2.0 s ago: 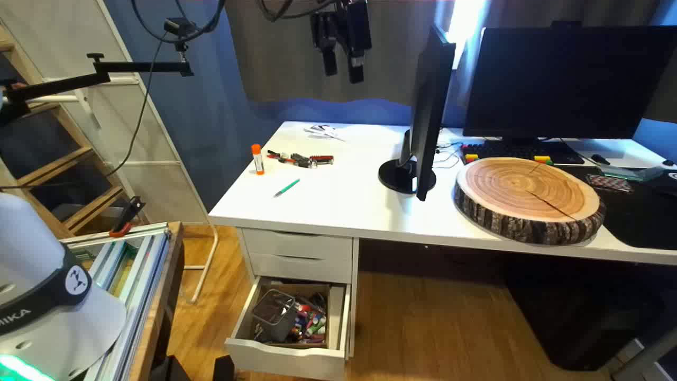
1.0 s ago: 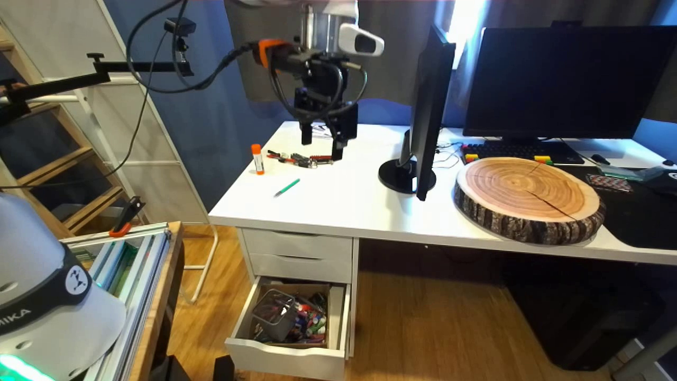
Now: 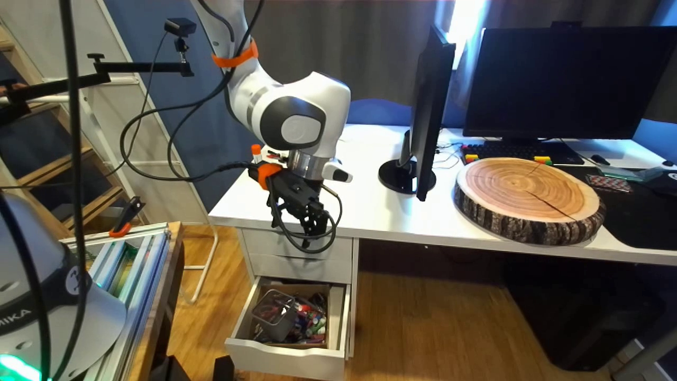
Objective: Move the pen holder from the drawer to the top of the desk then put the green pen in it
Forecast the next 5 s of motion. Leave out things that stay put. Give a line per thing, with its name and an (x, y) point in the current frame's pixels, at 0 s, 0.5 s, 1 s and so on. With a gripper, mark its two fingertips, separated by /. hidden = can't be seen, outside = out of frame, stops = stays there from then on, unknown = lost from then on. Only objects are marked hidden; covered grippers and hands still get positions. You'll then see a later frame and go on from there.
mesh pen holder: (276, 314) (276, 314) (276, 314) (276, 314) (276, 314) (276, 314) (278, 315) (281, 316) (284, 312) (281, 293) (282, 273)
gripper: (305, 247)/(277, 227) (300, 255)/(273, 235) (290, 285)/(263, 266) (293, 296)/(268, 278) (298, 308)/(274, 290) (302, 314)/(284, 300) (298, 314)/(292, 310) (299, 314)/(297, 313) (308, 306)/(306, 305) (303, 286)/(301, 284) (306, 262)/(304, 261)

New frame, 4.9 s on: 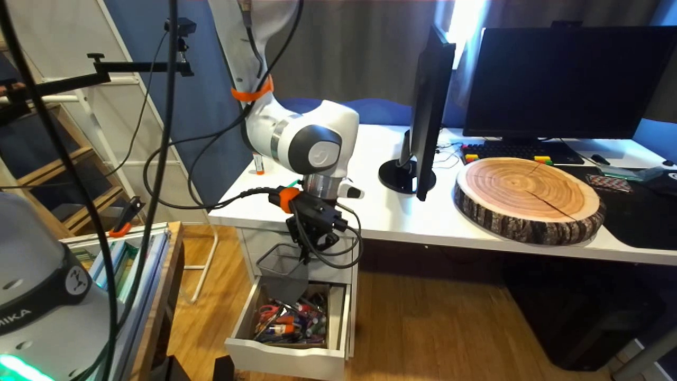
mesh pen holder: (282, 273) (282, 271) (303, 246) (306, 208) (305, 189) (309, 183) (317, 187) (325, 189) stops
gripper: (306, 263)/(304, 262) (306, 261)/(304, 260) (323, 232)/(321, 231) (326, 191)/(324, 191) (320, 170)/(318, 169) (329, 173)/(327, 172) (335, 177)/(333, 176) (344, 183)/(338, 180) (343, 164)/(323, 155) (316, 145)/(288, 138) (297, 154)/(268, 149)

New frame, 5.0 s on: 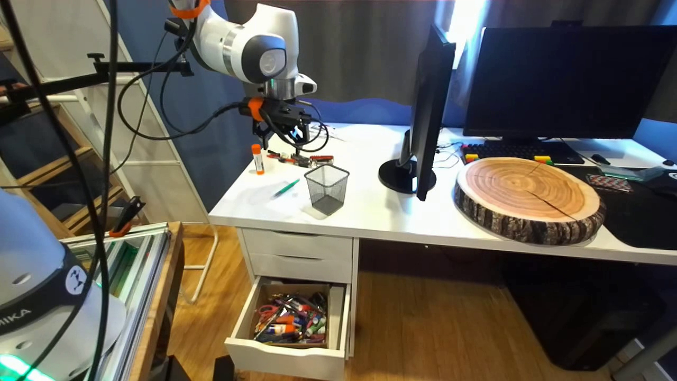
green pen: (287, 187) (287, 187) (287, 187) (289, 188) (293, 190) (297, 191) (298, 183) (289, 166) (294, 147) (308, 134) (319, 145)
gripper: (297, 154)/(268, 149) (298, 154)/(269, 149) (303, 160)/(276, 156) (309, 175)/(283, 171) (308, 182)/(288, 179) (306, 183)/(300, 182) (309, 174)/(306, 173) (302, 156)/(299, 155) (303, 131)/(300, 130) (322, 115)/(319, 114) (332, 118)/(329, 117)

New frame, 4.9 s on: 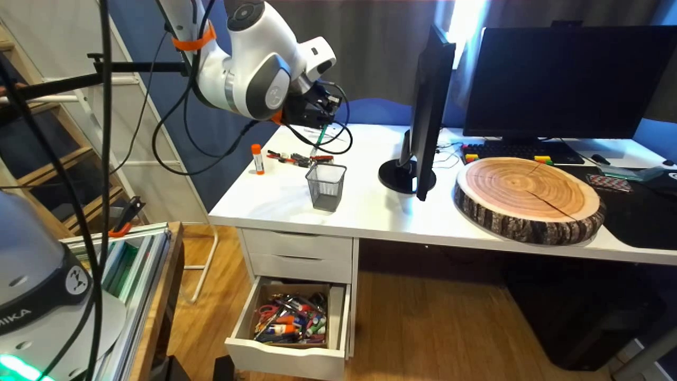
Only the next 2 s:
green pen: (318, 142) (321, 167) (331, 187) stops
gripper: (332, 116)/(328, 115) (334, 131)/(331, 130) (344, 136)/(329, 134) (350, 133)/(323, 128) (342, 130)/(318, 120)

